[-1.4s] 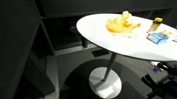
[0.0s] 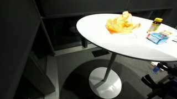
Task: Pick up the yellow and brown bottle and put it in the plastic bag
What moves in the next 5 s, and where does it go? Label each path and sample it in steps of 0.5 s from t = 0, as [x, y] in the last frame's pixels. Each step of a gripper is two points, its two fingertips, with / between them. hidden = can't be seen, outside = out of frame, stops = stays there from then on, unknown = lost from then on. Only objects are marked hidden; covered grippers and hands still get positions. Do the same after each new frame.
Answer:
yellow and brown bottle: [155, 26] [155, 26] [155, 26] [155, 26] [155, 26] [155, 26] [155, 26] [154, 25] [152, 17] [146, 8] [139, 10]
black robot gripper: outside outside outside outside outside [157, 19]/[168, 18] [156, 21]/[165, 20] [156, 21]/[161, 19] [155, 12]/[158, 11] [149, 2]/[153, 1] [142, 5]/[145, 4]

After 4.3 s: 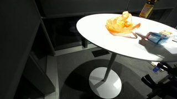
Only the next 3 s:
yellow and brown bottle: [148, 8] [141, 9] [135, 14] [132, 19] [131, 22] stops
black robot gripper: [152, 2]/[155, 1] [144, 3]/[147, 2] [138, 9]/[141, 8] [134, 14]/[138, 13] [134, 14]/[141, 11] outside outside

